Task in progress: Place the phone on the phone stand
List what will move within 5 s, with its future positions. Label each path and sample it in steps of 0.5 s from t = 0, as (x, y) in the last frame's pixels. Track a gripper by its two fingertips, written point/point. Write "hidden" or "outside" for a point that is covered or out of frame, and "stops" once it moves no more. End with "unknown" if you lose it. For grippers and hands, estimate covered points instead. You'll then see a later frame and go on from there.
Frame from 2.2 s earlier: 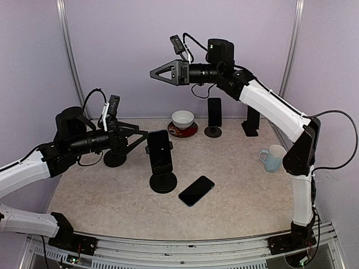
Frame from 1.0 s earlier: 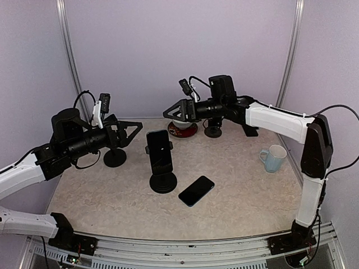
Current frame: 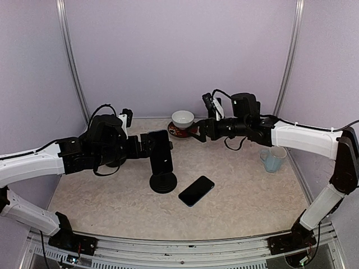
black smartphone: (160, 152) (160, 152) (158, 152) (157, 151) (155, 152) (153, 152) (149, 152) stops
robot's left gripper: (133, 144)/(155, 142) (135, 147)/(150, 146) (138, 146)/(150, 145) (139, 145)/(149, 144) (138, 145)/(147, 145) (137, 145)/(146, 144) (135, 145)/(145, 143) (129, 141)/(148, 139) (135, 134)/(157, 133) (136, 138)/(161, 137) (139, 137)/(164, 137)
robot's right gripper: (186, 130)/(200, 126) (186, 129)/(198, 125) (183, 132)/(195, 128) (170, 148)/(180, 142) (165, 149)/(169, 146) (166, 148)/(166, 147) (163, 152)/(163, 151) (160, 155)/(161, 154) (163, 155)/(167, 150) (177, 148)/(186, 139) (187, 151)/(198, 143)

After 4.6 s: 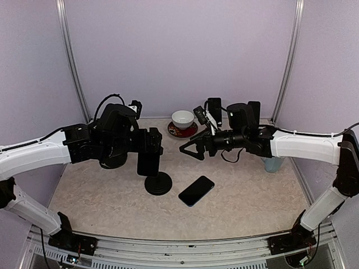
black smartphone: (149, 154) (149, 154) (149, 154) (149, 154) (148, 151) (147, 146) (145, 137) (142, 126) (142, 116) (142, 108) (137, 106)
black round-base clamp phone stand: (155, 169) (155, 169) (155, 169) (155, 169) (155, 166) (154, 161) (152, 152) (149, 142) (148, 132) (147, 123) (141, 121)
robot's left gripper: (136, 137)/(161, 137) (139, 136)/(165, 138) (141, 135)/(166, 139) (141, 136)/(162, 138) (141, 135)/(162, 138) (140, 130)/(160, 133) (138, 119)/(158, 121) (135, 108)/(154, 110) (137, 97)/(155, 100) (136, 91)/(153, 93) (129, 91)/(145, 92)
robot's right gripper: (180, 149)/(190, 141) (189, 150)/(200, 142) (191, 152)/(202, 144) (191, 152)/(201, 144) (192, 151)/(202, 143) (193, 153)/(203, 145) (195, 153)/(205, 145) (202, 161)/(213, 153) (210, 176)/(221, 167) (215, 184)/(226, 174) (220, 189)/(229, 177)

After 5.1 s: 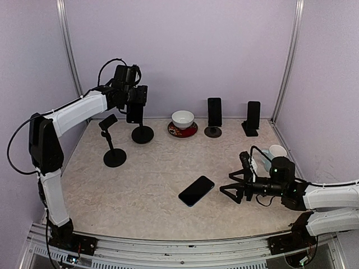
robot's left gripper: (128, 92)/(144, 93) (130, 91)/(145, 92) (131, 92)/(145, 93) (130, 92)/(145, 92) (129, 89)/(146, 88) (127, 86)/(147, 84) (119, 73)/(141, 69) (137, 92)/(160, 91) (144, 112)/(168, 115) (159, 132)/(182, 139) (168, 157)/(189, 166)

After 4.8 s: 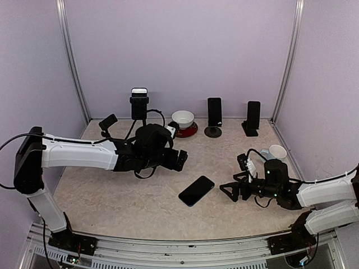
robot's left gripper: (165, 149)/(187, 158) (174, 167)/(194, 178) (179, 180)/(198, 193) (179, 187)/(197, 200) (179, 189)/(196, 203) (181, 190)/(198, 203) (182, 190)/(198, 203) (181, 189)/(198, 203) (182, 190)/(197, 203) (184, 191)/(196, 202) (180, 191)/(192, 202)

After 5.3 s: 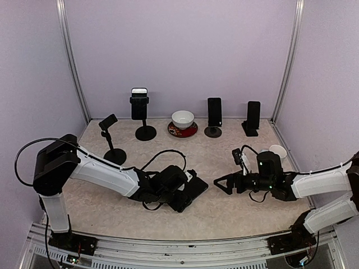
blue-edged black smartphone: (190, 192) (191, 187) (192, 182) (194, 182) (196, 182) (194, 180) (193, 179) (192, 178) (194, 177) (201, 175) (205, 176)
robot's left gripper: (177, 192)/(190, 203) (177, 188)/(190, 199) (178, 184)/(192, 194) (180, 184)/(194, 196) (182, 184)/(196, 195) (180, 183)/(194, 194) (180, 182)/(194, 193) (179, 182)/(193, 193) (179, 175)/(199, 189) (157, 148)/(179, 156) (124, 131)/(147, 132)
robot's right gripper: (215, 182)/(227, 177) (210, 181)/(221, 181) (206, 176)/(215, 178) (201, 168)/(207, 174) (195, 165)/(199, 172) (191, 162)/(194, 169) (189, 165)/(192, 169) (189, 165)/(190, 165) (190, 167)/(191, 167) (196, 161)/(196, 160) (198, 165)/(199, 164)

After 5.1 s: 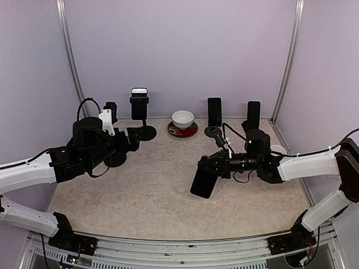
blue-edged black smartphone: (205, 177) (209, 175) (211, 175) (211, 176) (212, 176) (212, 177) (212, 177) (211, 178) (211, 178) (211, 180) (211, 182)
black round-base clamp phone stand: (113, 143) (113, 143) (113, 143) (113, 143) (113, 143) (113, 143) (113, 143) (113, 143) (114, 142) (117, 144) (134, 150)
robot's left gripper: (119, 130)/(141, 130) (99, 123)/(121, 118) (86, 122)/(106, 114) (84, 133)/(100, 122) (93, 132)/(104, 121) (97, 129)/(104, 122) (99, 127)/(105, 121) (100, 128)/(105, 123) (102, 126)/(104, 124) (105, 127)/(108, 125) (123, 132)/(124, 130)
robot's right gripper: (199, 165)/(199, 164) (202, 162)/(203, 161) (205, 162)/(205, 161) (205, 164)/(206, 163) (206, 165)/(206, 164) (206, 166)/(206, 165) (205, 166)/(206, 164) (205, 166)/(206, 165) (205, 167)/(205, 166) (204, 169)/(205, 168) (204, 170)/(204, 169)

